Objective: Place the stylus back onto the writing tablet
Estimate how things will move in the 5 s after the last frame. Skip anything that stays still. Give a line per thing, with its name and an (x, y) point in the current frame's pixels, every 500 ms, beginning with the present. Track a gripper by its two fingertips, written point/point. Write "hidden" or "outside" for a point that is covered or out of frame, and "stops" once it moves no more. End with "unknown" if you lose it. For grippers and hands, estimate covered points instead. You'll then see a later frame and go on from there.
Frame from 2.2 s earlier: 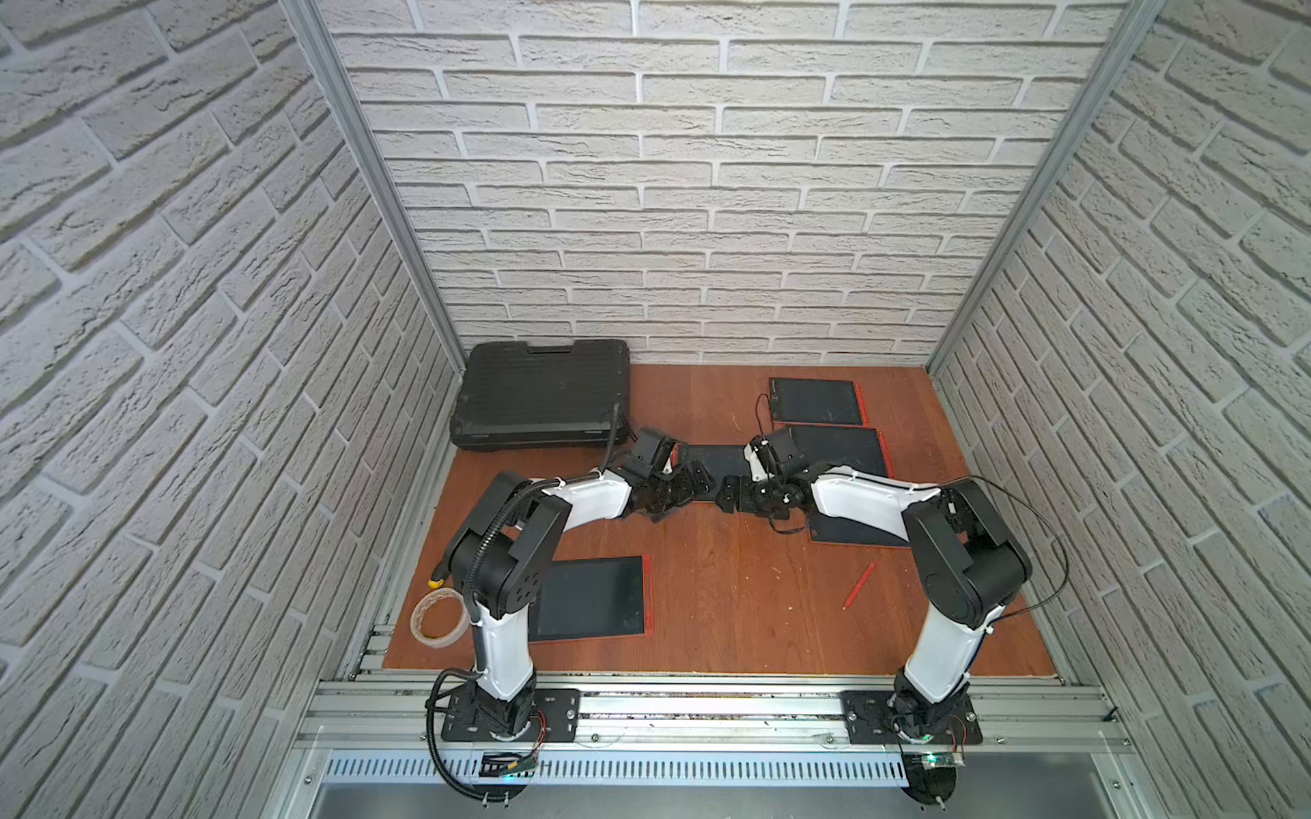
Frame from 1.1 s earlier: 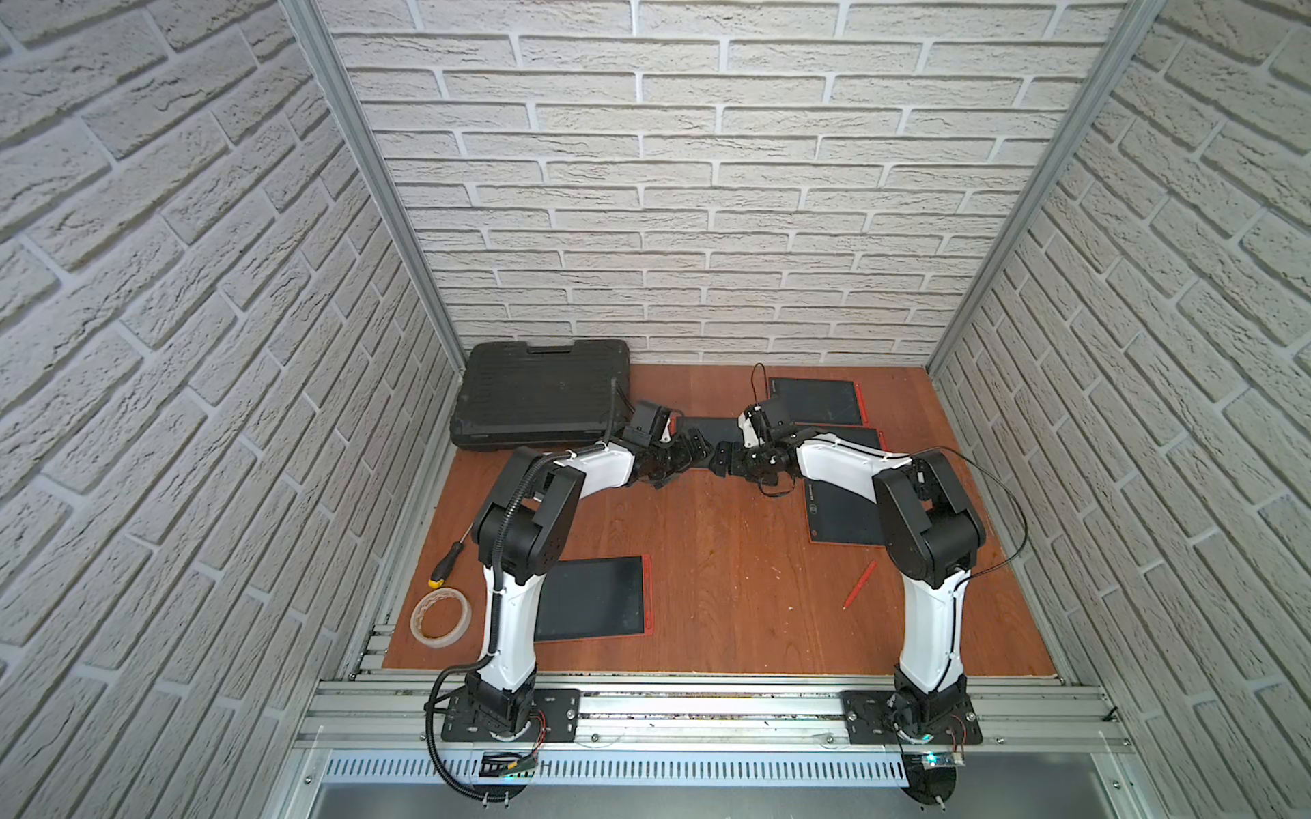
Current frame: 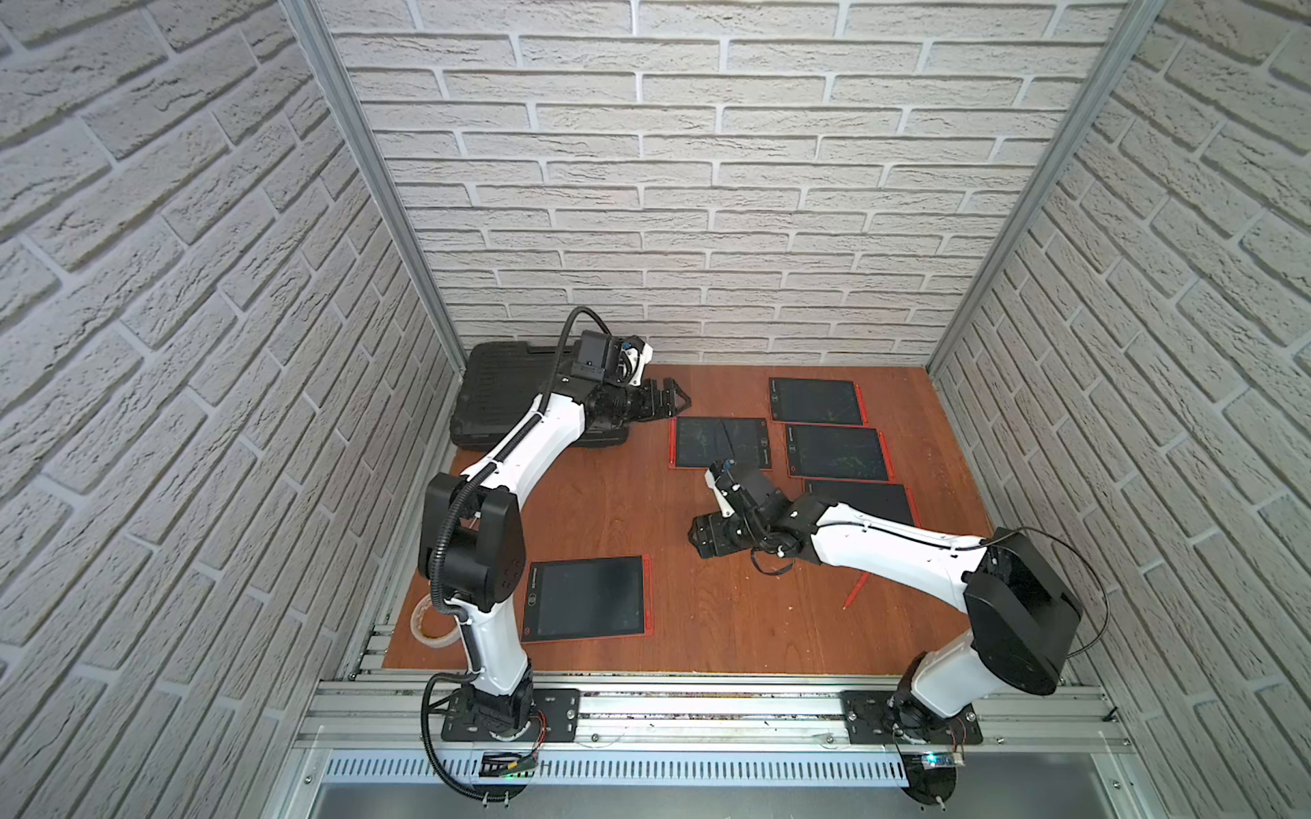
black writing tablet: (584, 598) (584, 598) (584, 598) (584, 598) (589, 598) (612, 592) (647, 575) (678, 550) (681, 534) (695, 534) (705, 532)
robot's left gripper: (652, 411)/(689, 403) (670, 422)/(701, 423) (681, 424)/(714, 430) stops
robot's right gripper: (689, 537)/(726, 528) (662, 587)/(699, 565) (647, 592)/(680, 571) (647, 595)/(674, 579) (650, 596)/(673, 581) (671, 575)/(688, 566) (709, 541)/(722, 537) (733, 531)/(736, 531) (734, 530)/(737, 530) (753, 521)/(756, 521) (765, 528)/(774, 526)

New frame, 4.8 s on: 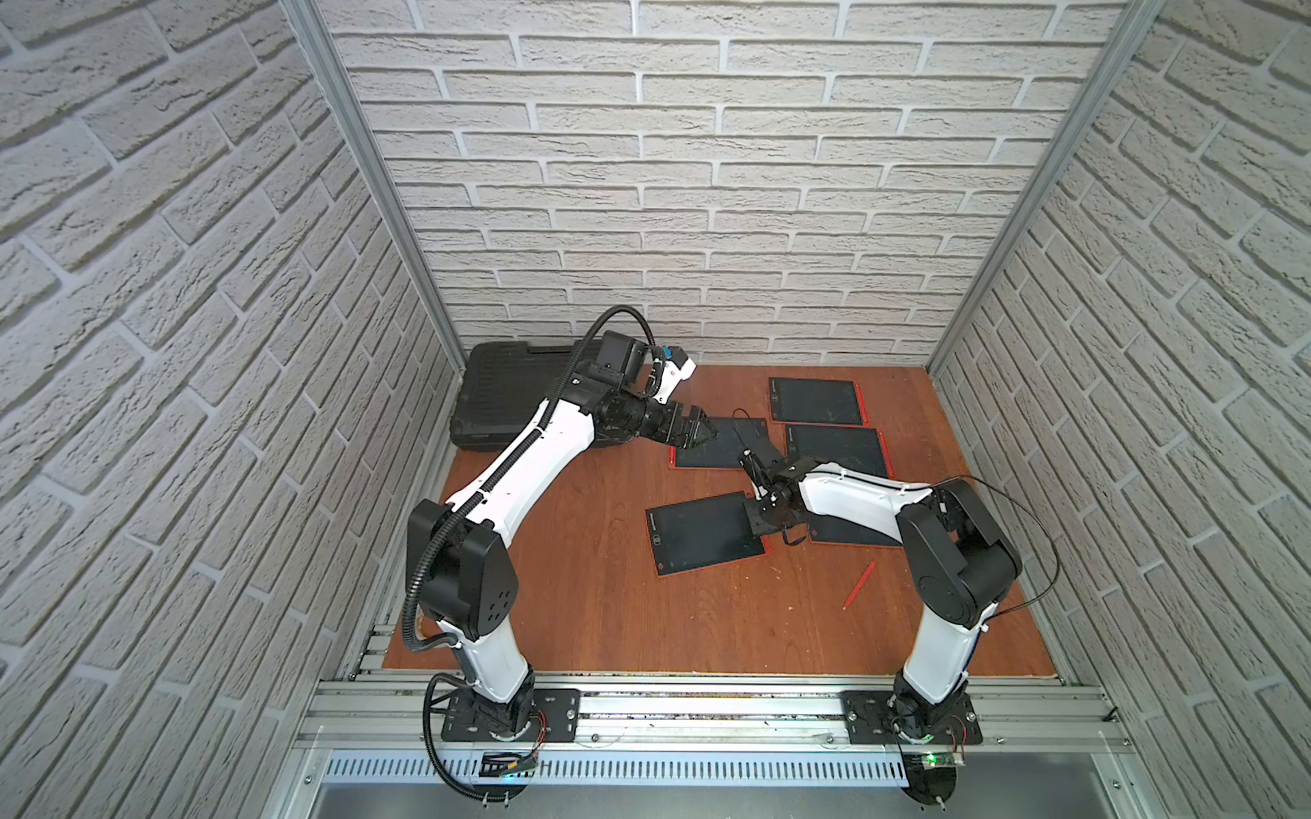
red stylus: (860, 584) (860, 584) (860, 584) (860, 584) (860, 584) (826, 574) (788, 563) stops
robot's left gripper: (681, 427)/(717, 436) (692, 442)/(727, 455) (714, 507)/(747, 541) (732, 514)/(765, 554) (733, 511)/(765, 552) stops
robot's right gripper: (761, 524)/(768, 522) (780, 531)/(793, 531) (831, 556)/(857, 564) (852, 575)/(872, 584) (852, 578)/(863, 584) (825, 572)/(834, 575) (777, 561)/(783, 561) (781, 565)/(787, 564) stops

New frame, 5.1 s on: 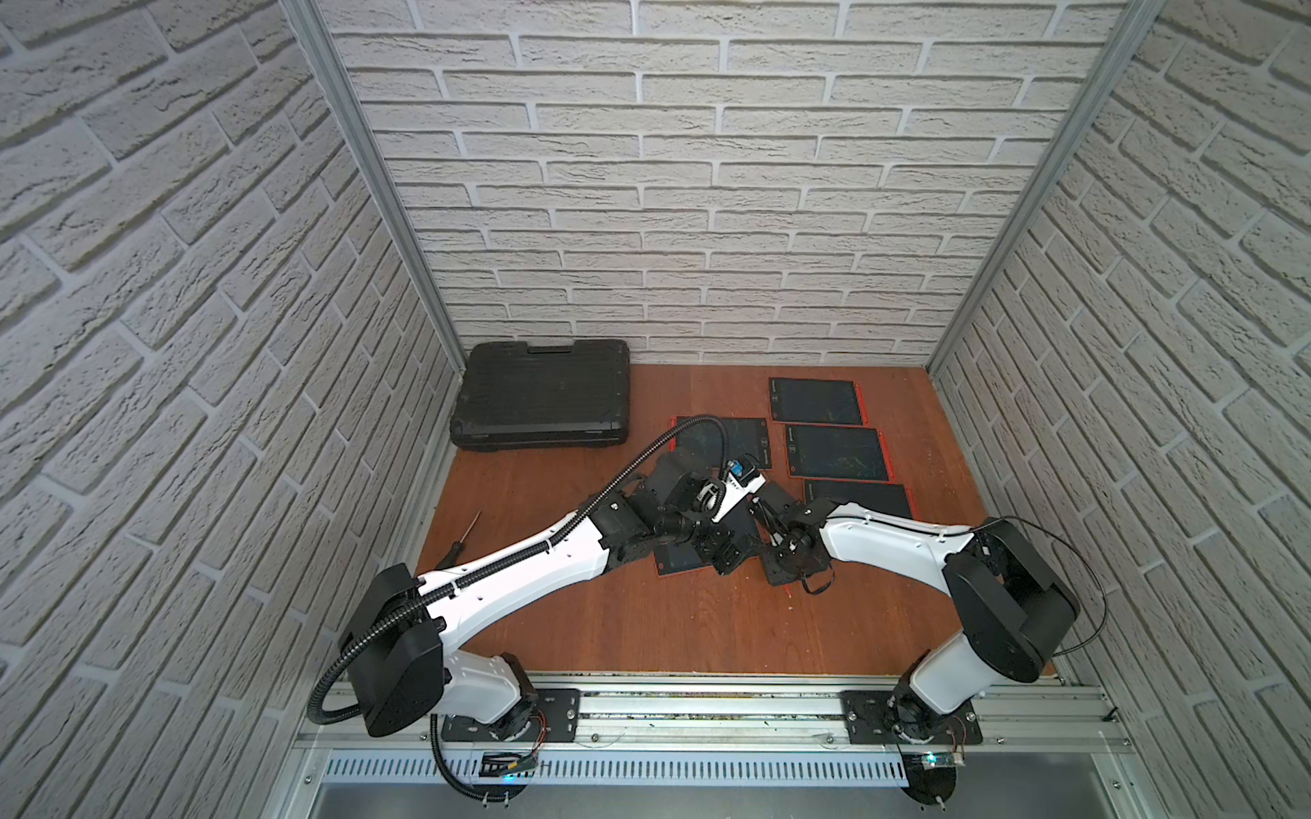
robot's left gripper: (729, 502)/(760, 546) (729, 502)/(761, 546) (729, 503)/(760, 546) (728, 503)/(760, 547) (725, 502)/(757, 545) (708, 502)/(755, 527) (723, 533)/(770, 536) (756, 547)/(785, 545) (776, 558)/(789, 557) stops
robot's right gripper: (779, 572)/(784, 571) (783, 568)/(786, 567) (783, 565)/(785, 565) (784, 559)/(785, 559) (784, 551)/(804, 547) (796, 541)/(846, 529) (837, 553)/(888, 535) (838, 597)/(879, 572) stops

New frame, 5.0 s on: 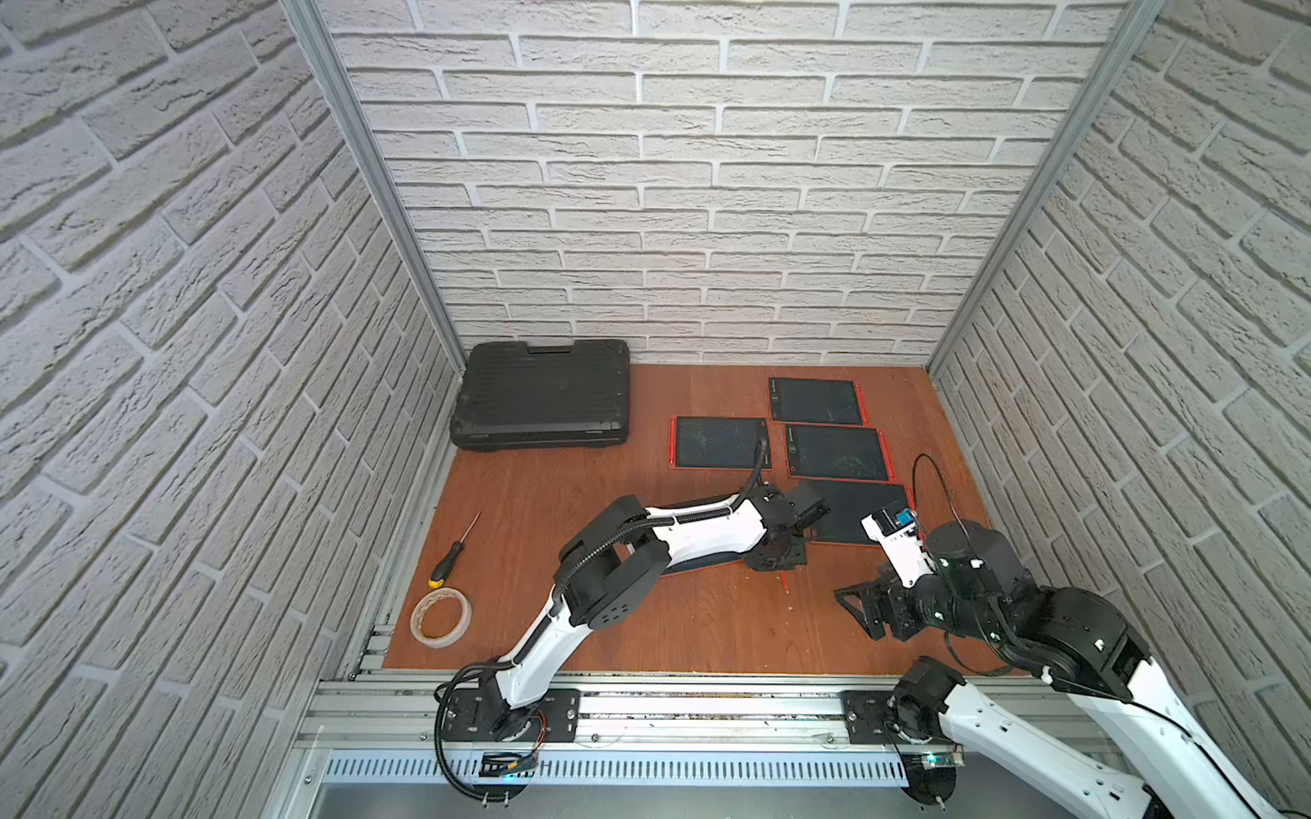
red stylus: (783, 561) (783, 558) (782, 553) (777, 543) (767, 533) (758, 524) stops
robot's left gripper: (779, 562)/(786, 562) (782, 563)/(785, 563) (784, 560)/(785, 560) (778, 549)/(779, 548) (759, 522)/(760, 522) (745, 515)/(746, 515) (751, 509)/(751, 509) (758, 506)/(759, 506) (753, 518)/(754, 518) stops

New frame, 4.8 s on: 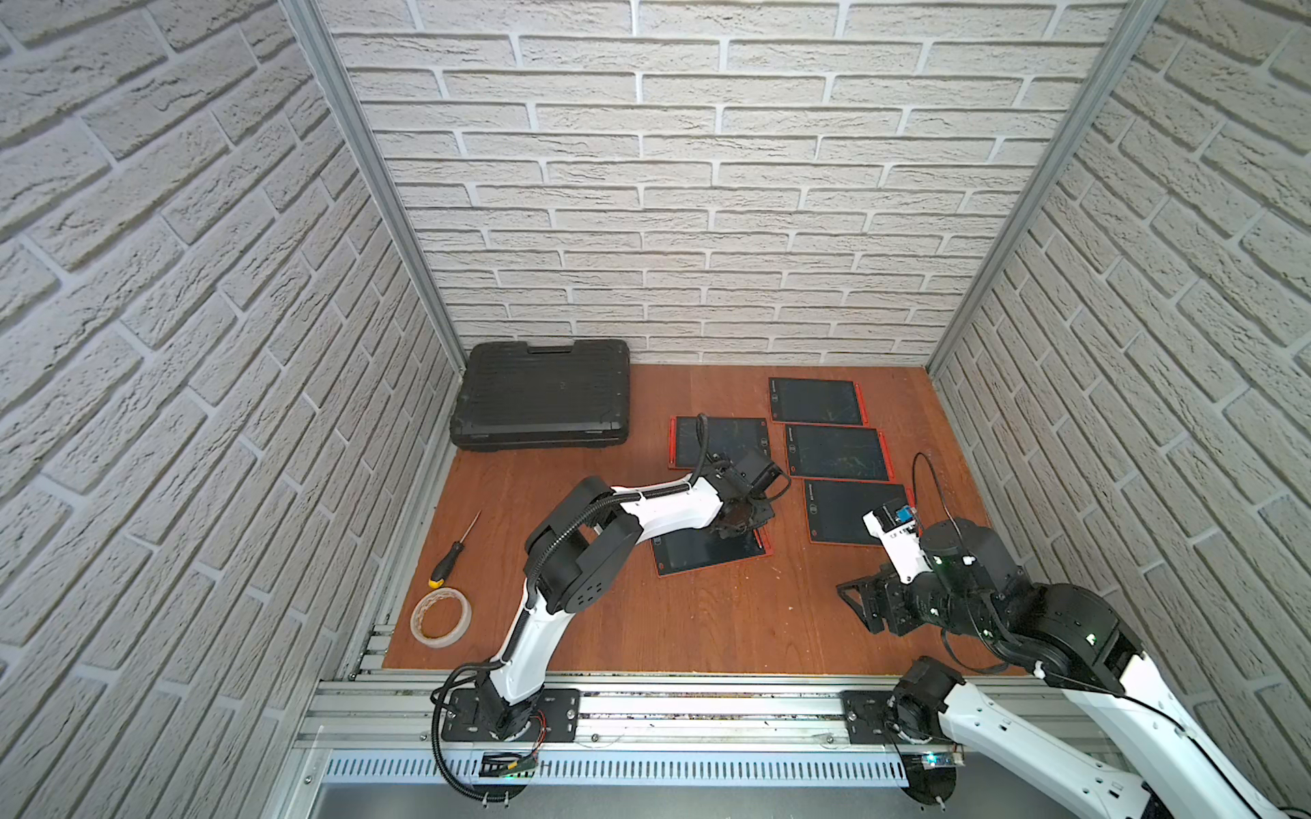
red stylus: (756, 528) (754, 528) (767, 524) (812, 508) (842, 508) hidden hidden (842, 508) stops
robot's left gripper: (750, 521)/(759, 517) (750, 524)/(761, 519) (751, 523)/(755, 521) (750, 522)/(751, 522) (748, 520)/(749, 520) (741, 504)/(762, 502) (717, 475)/(764, 489) (705, 474)/(748, 505) (720, 487)/(759, 524) stops
robot's right gripper: (838, 589)/(879, 570) (838, 589)/(879, 570) (838, 589)/(879, 570) (838, 589)/(879, 570) (839, 587)/(880, 569) (847, 568)/(884, 558) (819, 533)/(851, 526) (796, 505)/(822, 502) (809, 492)/(828, 492) (828, 500)/(843, 501) (829, 502)/(840, 503)

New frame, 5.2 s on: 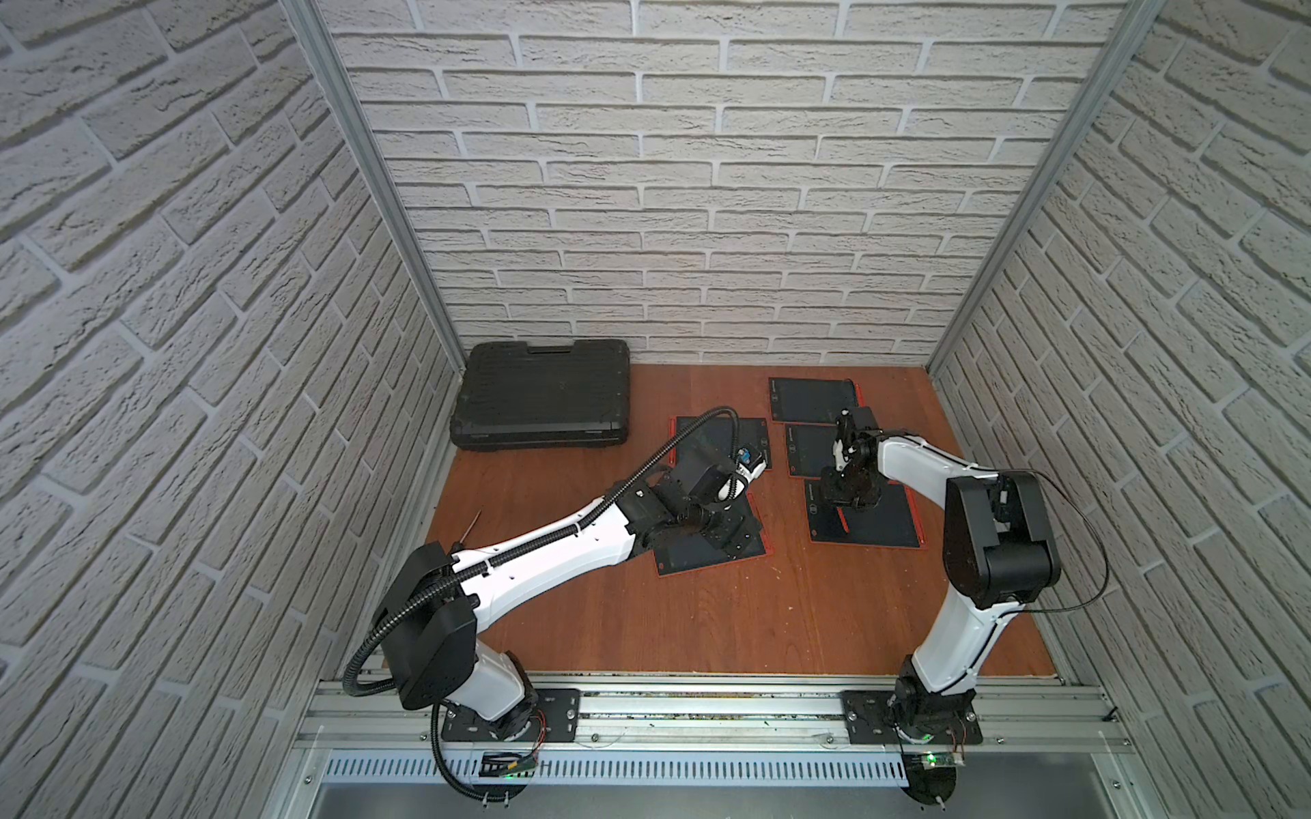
red stylus: (840, 508) (836, 508) (836, 508) (835, 508) (834, 508) (832, 507) (822, 508) (797, 514) (773, 521) stops
robot's right gripper: (830, 502)/(838, 503) (831, 502)/(834, 502) (832, 505)/(832, 505) (829, 507)/(836, 507) (829, 509)/(836, 510) (829, 509)/(832, 510) (822, 501)/(826, 501) (784, 511)/(787, 510) (766, 519)/(772, 518) (759, 525)/(766, 523) (755, 527)/(764, 526)

